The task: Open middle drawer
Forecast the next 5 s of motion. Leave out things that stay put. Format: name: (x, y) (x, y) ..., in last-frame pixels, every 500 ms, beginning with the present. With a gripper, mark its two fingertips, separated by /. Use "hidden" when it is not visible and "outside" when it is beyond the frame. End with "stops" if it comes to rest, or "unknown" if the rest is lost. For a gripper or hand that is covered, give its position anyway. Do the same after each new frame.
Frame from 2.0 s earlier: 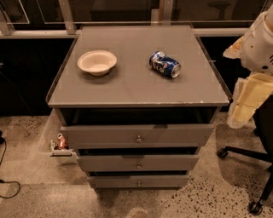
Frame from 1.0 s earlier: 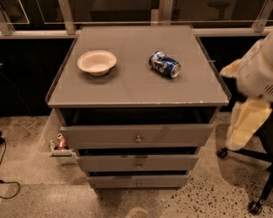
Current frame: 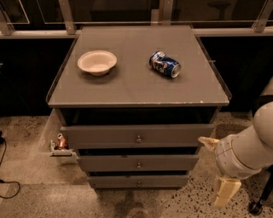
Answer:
robot gripper: (198, 139)/(218, 206) (198, 141)/(216, 206) (194, 149)/(209, 211) (189, 154)/(201, 208) (183, 161)/(195, 208) (181, 160)/(192, 207) (177, 157)/(188, 201) (174, 152)/(184, 194) (174, 148)/(181, 189) (174, 147)/(178, 186) (173, 148)/(175, 182)

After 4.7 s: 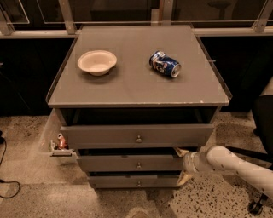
gray drawer with metal knob: (138, 159) (138, 160) (138, 160) (138, 161) (138, 163) (138, 163) (138, 163) (138, 163) (138, 163) (138, 165) (138, 166)
robot gripper: (174, 147)/(177, 185) (172, 149)/(174, 180) (170, 150)/(172, 175) (169, 152)/(170, 170) (170, 158)/(171, 172) (170, 158)/(171, 172) (171, 158)/(172, 173) (171, 157)/(173, 175) (171, 156)/(174, 178) (173, 159)/(174, 178) (174, 163)/(174, 178)

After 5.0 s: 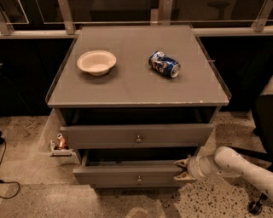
gray drawer with metal knob: (138, 166) (138, 166) (138, 167) (138, 168) (138, 169) (138, 170) (138, 172) stops
robot gripper: (174, 163)/(174, 178) (174, 164)/(174, 179) (174, 165)/(174, 180) (174, 166)/(175, 184) (175, 167)/(179, 191) (177, 169)/(181, 193) (177, 174)/(178, 190) (177, 176)/(178, 192) (178, 176)/(179, 192) (179, 174)/(184, 201) (179, 172)/(189, 211)

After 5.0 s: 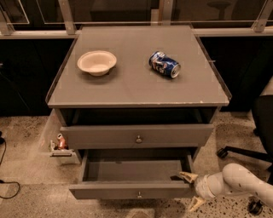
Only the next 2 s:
gray drawer with metal knob: (138, 174) (138, 178) (138, 181) stops
robot gripper: (179, 172)/(189, 211) (183, 182)/(189, 209) (187, 192)/(190, 208) (187, 192)/(191, 209) (187, 192)/(194, 215)

